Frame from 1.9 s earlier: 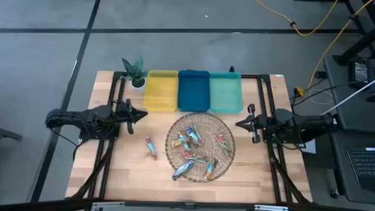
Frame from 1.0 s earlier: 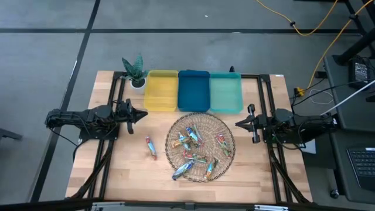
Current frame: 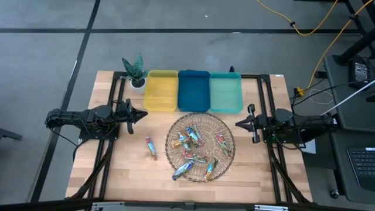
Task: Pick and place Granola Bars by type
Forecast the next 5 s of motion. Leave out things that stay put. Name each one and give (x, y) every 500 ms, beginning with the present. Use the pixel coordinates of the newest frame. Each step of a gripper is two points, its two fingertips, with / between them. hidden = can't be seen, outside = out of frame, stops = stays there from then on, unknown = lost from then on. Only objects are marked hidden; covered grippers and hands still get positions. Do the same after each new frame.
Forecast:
robot's left gripper: (148, 113)/(148, 113) (148, 113)/(148, 113) (146, 105)/(146, 105) (146, 105)/(146, 105) (145, 103)/(145, 103) (145, 103)/(145, 103) (145, 103)/(145, 103) (145, 104)/(145, 104) (146, 105)/(146, 105) stops
robot's right gripper: (236, 125)/(236, 124) (236, 121)/(236, 120) (236, 120)/(236, 119) (239, 121)/(239, 120) (241, 117)/(241, 116) (243, 117)/(243, 114) (240, 119)/(240, 111) (231, 128)/(234, 123) (226, 139)/(232, 134) (221, 143)/(229, 136) (219, 146)/(227, 138)

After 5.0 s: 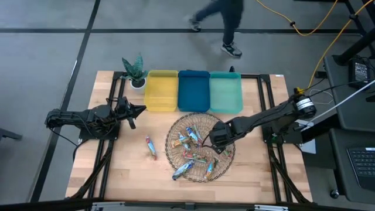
pink-wrapped granola bar: (223, 145) (223, 145) (223, 145) (223, 143) (224, 125) (227, 111) (234, 94) (241, 78) (237, 74) (229, 79) (229, 88)
robot's right gripper: (219, 146)/(227, 138) (219, 147)/(226, 140) (221, 145)/(223, 142) (221, 141)/(222, 140) (220, 125)/(222, 124) (224, 111)/(225, 110) (231, 92)/(232, 91) (238, 75)/(239, 74) (235, 71)/(236, 70) (226, 78)/(227, 77) (227, 87)/(228, 86)

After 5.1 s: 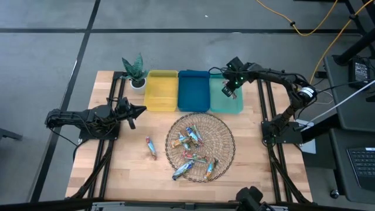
robot's right gripper: (227, 89)/(228, 88) (228, 92)/(228, 91) (227, 93)/(228, 92) (225, 93)/(228, 90) (223, 91)/(226, 87) (222, 100)/(224, 95) (214, 118)/(217, 113) (207, 131)/(210, 126) (203, 138)/(206, 133) (200, 143)/(206, 136) (200, 145)/(206, 139)

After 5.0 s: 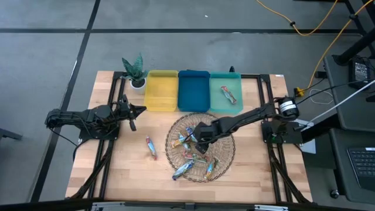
pink-wrapped granola bar: (197, 134) (195, 133) (196, 134) hidden (189, 121) (200, 100) (211, 79) (235, 63) (231, 69) (230, 72) (224, 83)
robot's right gripper: (200, 145)/(206, 139) (201, 145)/(203, 142) (202, 146)/(203, 146) (200, 140)/(200, 139) (196, 132)/(196, 132) (198, 115)/(199, 115) (217, 93)/(217, 93) (235, 78)/(236, 77) (233, 81)/(233, 81) (231, 82)/(232, 82) (225, 92)/(225, 91)

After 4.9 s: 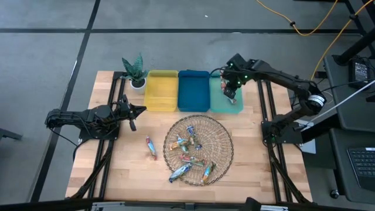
pink-wrapped granola bar: (224, 81) (223, 89) (222, 96) (220, 98) (219, 98) (219, 98) (219, 98) hidden (219, 98) stops
robot's right gripper: (225, 89)/(225, 89) (225, 98)/(225, 98) (224, 105)/(224, 104) (224, 107)/(224, 106) (221, 104)/(223, 101) (215, 94)/(218, 89) (202, 105)/(204, 98) (195, 115)/(196, 108) (193, 125)/(193, 117) (193, 129)/(193, 121) (192, 139)/(194, 132)

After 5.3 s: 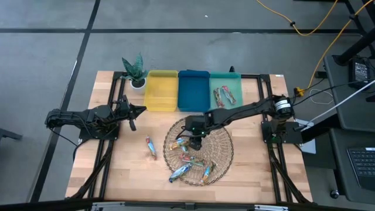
blue-wrapped granola bar: hidden (194, 137) (194, 137) (194, 137) (194, 137) (199, 130) (206, 119) (214, 98) (211, 79) (200, 72) (198, 77)
robot's right gripper: (191, 142)/(193, 135) (189, 134)/(194, 125) (192, 134)/(197, 127) (192, 136)/(197, 129) (194, 135)/(195, 133) (200, 129)/(201, 128) (205, 114)/(206, 113) (211, 93)/(211, 92) (210, 70)/(211, 69) (199, 67)/(200, 65) (195, 77)/(196, 75)

